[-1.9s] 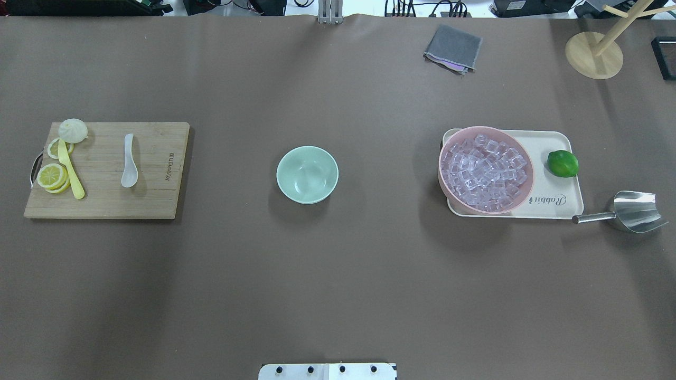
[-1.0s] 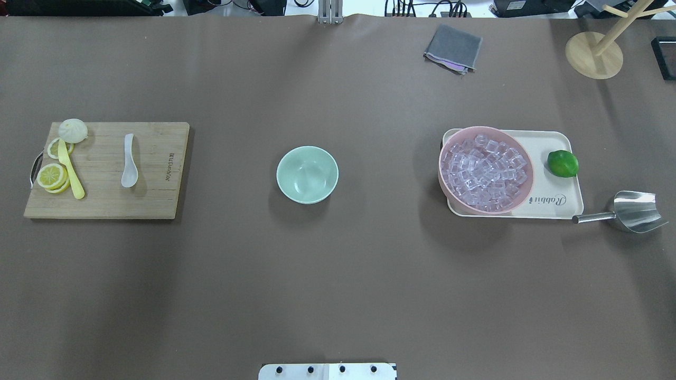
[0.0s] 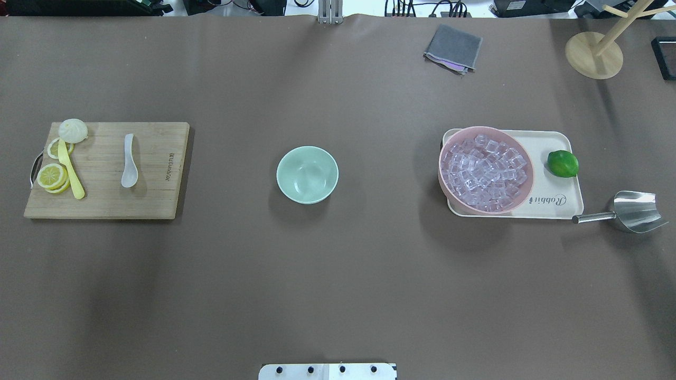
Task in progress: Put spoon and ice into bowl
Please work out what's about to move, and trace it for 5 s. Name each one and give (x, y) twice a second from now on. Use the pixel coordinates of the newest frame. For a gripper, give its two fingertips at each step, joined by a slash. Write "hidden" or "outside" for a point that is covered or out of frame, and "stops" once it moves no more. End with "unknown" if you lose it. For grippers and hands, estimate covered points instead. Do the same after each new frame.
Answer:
white ceramic spoon: (130, 164) (130, 164) (130, 164) (130, 164) (130, 164) (130, 164) (131, 163) (137, 160) (156, 154) (223, 154) (275, 159)
robot's left gripper: outside outside outside (23, 126)/(60, 125) (90, 139)/(126, 135) (115, 151)/(146, 149) (128, 154)/(142, 153) (139, 151)/(145, 151) (155, 142)/(161, 141) (221, 142)/(227, 139) (273, 146)/(279, 143)
robot's right gripper: outside (628, 131)/(669, 123) (533, 129)/(575, 129) (472, 140)/(517, 141) (456, 152)/(500, 155) (456, 153)/(500, 156) stops

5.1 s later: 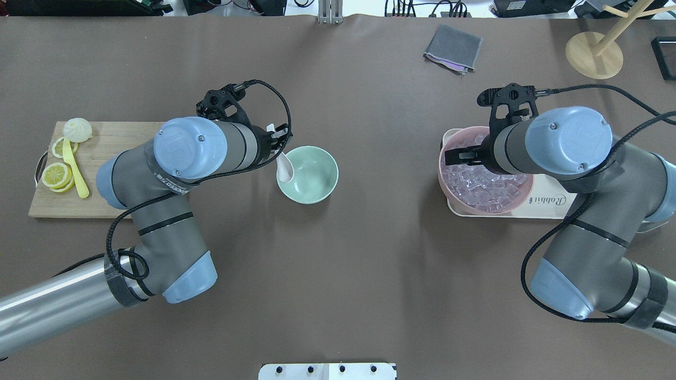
white ceramic spoon: (282, 159) (288, 164) (295, 168) (301, 173) stops
robot's left gripper: (276, 147)/(282, 144) (291, 163)/(298, 159) (266, 167)/(300, 158) (168, 145)/(211, 146) (140, 138)/(182, 142) (139, 138)/(181, 141) (138, 137)/(181, 141) (138, 137)/(181, 140) (92, 113)/(135, 124) outside/(31, 97) outside
robot's right gripper: (455, 158)/(498, 155) (451, 157)/(493, 153) (450, 157)/(491, 153) (455, 159)/(490, 156) (460, 160)/(486, 158) (459, 162)/(482, 160) (460, 164)/(477, 162) (457, 155)/(468, 154) (433, 142)/(443, 142) (381, 158)/(392, 158) (327, 165)/(337, 166)

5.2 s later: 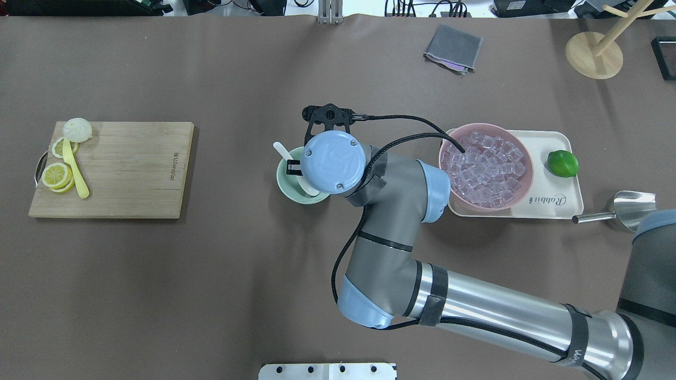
robot's right gripper: (317, 170)/(327, 171) (300, 182)/(320, 184) (296, 169)/(336, 175) (372, 139)/(416, 139) (495, 106)/(539, 96) (652, 128)/outside outside outside outside outside outside

